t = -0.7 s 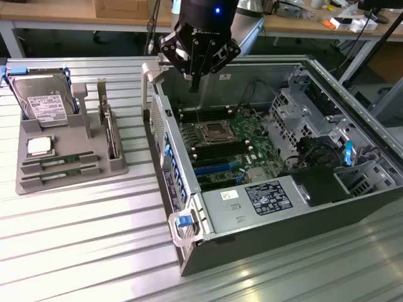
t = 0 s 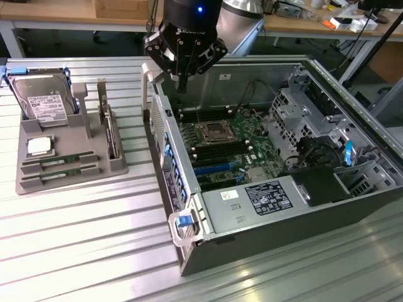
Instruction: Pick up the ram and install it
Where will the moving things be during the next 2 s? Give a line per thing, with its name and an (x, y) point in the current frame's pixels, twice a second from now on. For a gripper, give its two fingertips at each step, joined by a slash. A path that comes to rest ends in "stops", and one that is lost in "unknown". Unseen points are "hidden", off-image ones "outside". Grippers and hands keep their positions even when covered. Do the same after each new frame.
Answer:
gripper: (182, 90)/(181, 90) (170, 91)/(170, 91) (153, 92)/(153, 92) (134, 93)/(133, 93) (114, 95)/(114, 95)

